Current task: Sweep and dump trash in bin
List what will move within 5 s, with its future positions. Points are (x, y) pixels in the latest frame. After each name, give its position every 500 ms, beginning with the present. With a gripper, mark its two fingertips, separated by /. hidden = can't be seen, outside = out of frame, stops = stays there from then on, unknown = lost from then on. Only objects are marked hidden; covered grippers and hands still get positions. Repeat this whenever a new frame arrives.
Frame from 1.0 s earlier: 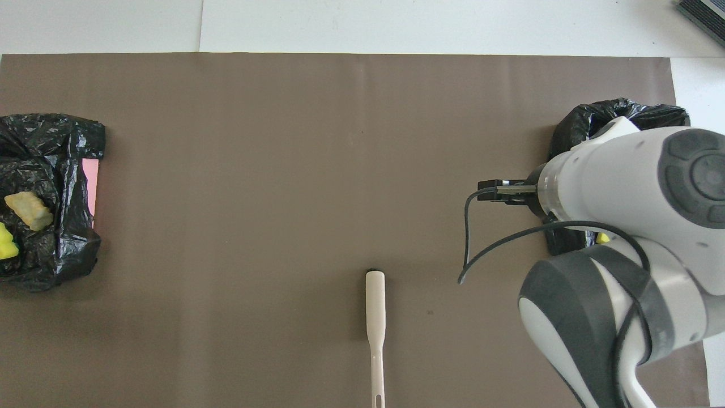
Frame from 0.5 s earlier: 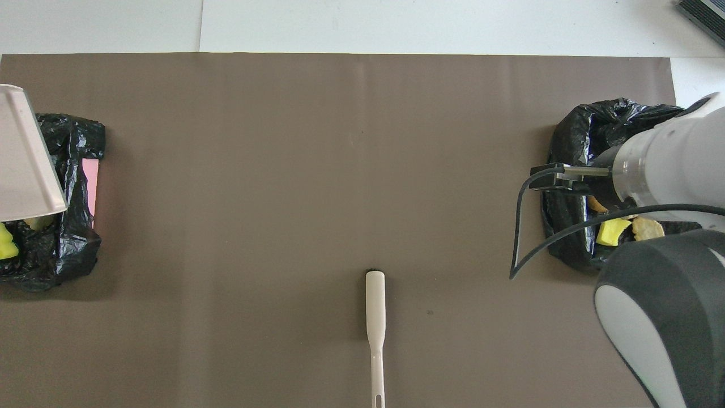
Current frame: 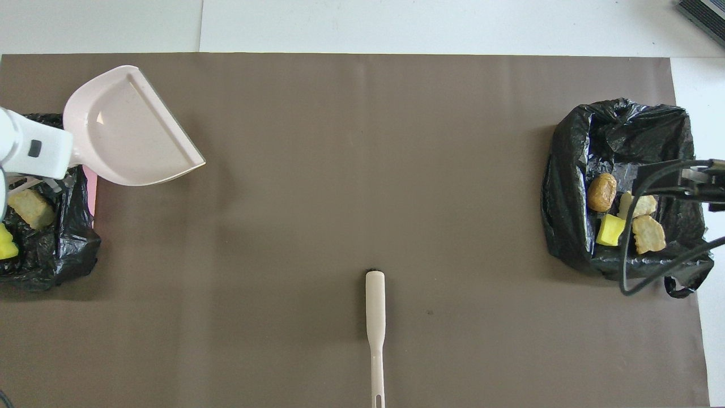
pale pink dustpan: (123, 133) (228, 127) (300, 121) (350, 123) (364, 130) (370, 138) (370, 143) stops
robot's left gripper: (58, 173)/(47, 158) (196, 170)/(183, 161) (285, 166)/(270, 160) (341, 165)/(325, 162) (368, 174)/(353, 173) (371, 181)/(357, 180) (374, 181)/(353, 180) (369, 160)/(325, 156) (251, 153)/(199, 141) (135, 179)/(70, 169) (89, 187)/(22, 174)
robot's right gripper: (702, 199)/(631, 186) outside/(702, 202) outside/(671, 209) outside/(662, 207) stops

